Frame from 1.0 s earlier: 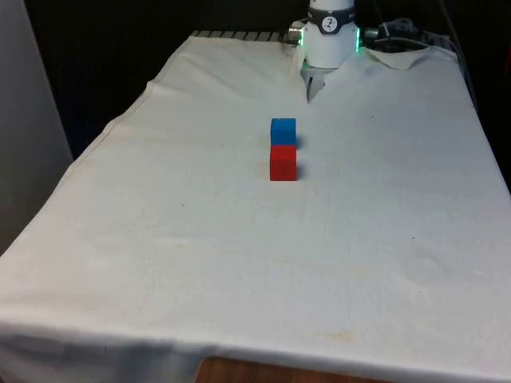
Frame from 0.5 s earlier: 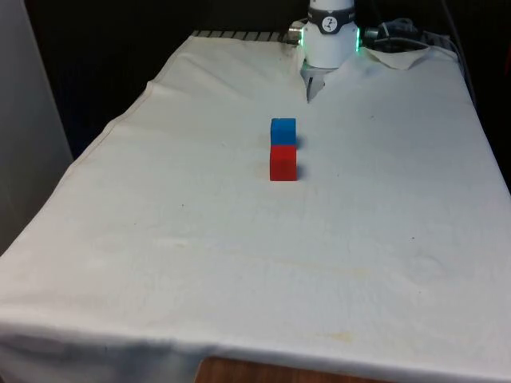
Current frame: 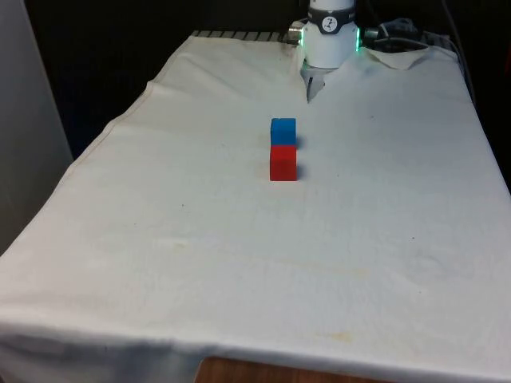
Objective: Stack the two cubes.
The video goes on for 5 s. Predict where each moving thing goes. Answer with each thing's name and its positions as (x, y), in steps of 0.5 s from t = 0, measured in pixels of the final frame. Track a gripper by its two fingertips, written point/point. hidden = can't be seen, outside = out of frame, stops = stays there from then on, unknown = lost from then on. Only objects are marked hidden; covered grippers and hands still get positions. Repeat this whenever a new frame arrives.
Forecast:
blue cube: (283, 134) (283, 134) (283, 134) (283, 134) (283, 134) (283, 134) (282, 134) (277, 133) (278, 125) (279, 109) (279, 89)
black two-finger gripper: (300, 7)/(356, 6) (296, 29)/(351, 26) (291, 50)/(346, 47) (282, 68)/(334, 66) (270, 91)/(319, 90) (260, 112)/(309, 112) (258, 128)/(301, 130) (263, 136)/(292, 137) (263, 128)/(293, 129) (263, 113)/(294, 113) (263, 94)/(295, 94)

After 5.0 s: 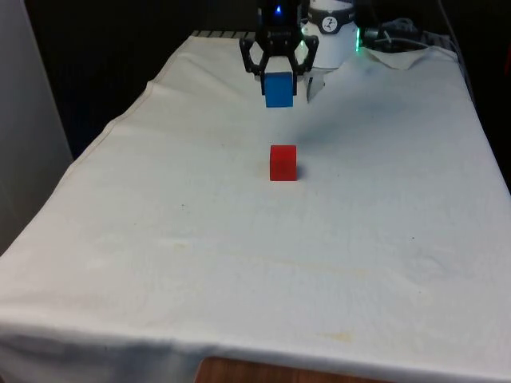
blue cube: (279, 89) (279, 84) (279, 93) (280, 109) (281, 124) (286, 135) (288, 140) stops
black two-finger gripper: (263, 94)/(295, 94) (263, 89)/(295, 89) (262, 98)/(295, 99) (264, 112)/(297, 114) (265, 128)/(298, 129) (270, 138)/(302, 139) (272, 143)/(304, 144) (270, 144)/(305, 144) (265, 142)/(309, 143) (261, 133)/(313, 134) (260, 118)/(314, 119)

